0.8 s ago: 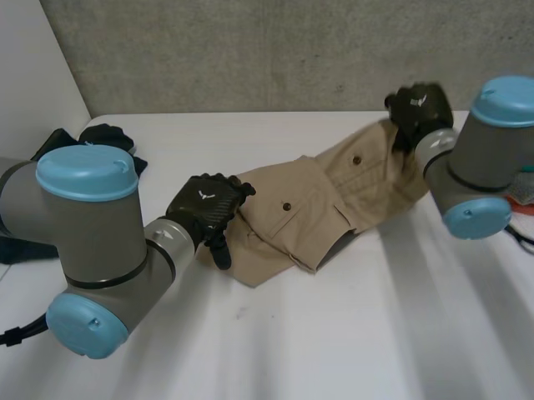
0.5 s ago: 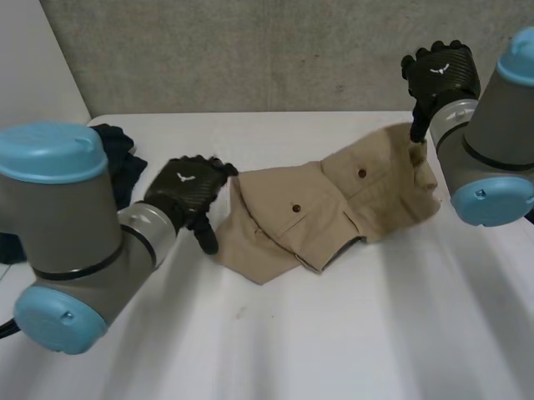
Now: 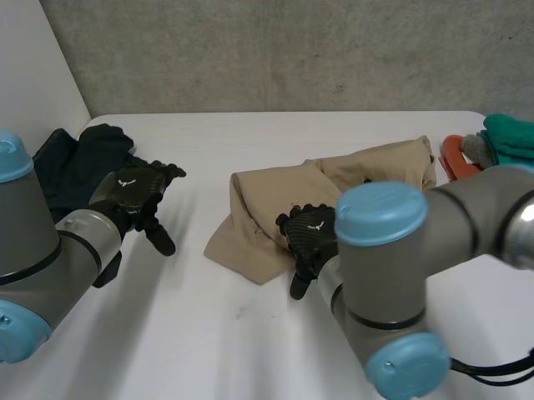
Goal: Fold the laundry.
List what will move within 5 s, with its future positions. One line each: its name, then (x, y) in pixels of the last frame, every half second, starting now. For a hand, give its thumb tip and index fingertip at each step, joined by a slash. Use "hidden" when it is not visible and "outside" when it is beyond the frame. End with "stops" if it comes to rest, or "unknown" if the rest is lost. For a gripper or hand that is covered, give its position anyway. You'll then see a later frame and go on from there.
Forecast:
khaki shorts: (324, 204) (316, 205) (303, 201) (289, 197) (275, 193) (281, 201) (283, 197) (287, 177) (287, 229) (270, 191) (263, 171)
left robot hand: (170, 252)/(184, 174) (197, 252)/(207, 176) (191, 200)/(196, 121) (184, 147)/(185, 65) (178, 94)/(174, 10) (210, 221)/(220, 164) (230, 269)/(247, 225) (222, 205)/(232, 178) (191, 229)/(203, 205) (171, 190)/(177, 173) (161, 191)/(166, 169)
right robot hand: (296, 296)/(281, 226) (316, 215)/(305, 180) (335, 177)/(328, 128) (354, 139)/(350, 75) (372, 102)/(373, 23) (397, 216)/(375, 163) (403, 262)/(369, 220) (407, 198)/(387, 171) (402, 227)/(377, 202) (381, 199)/(361, 172) (368, 202)/(351, 172)

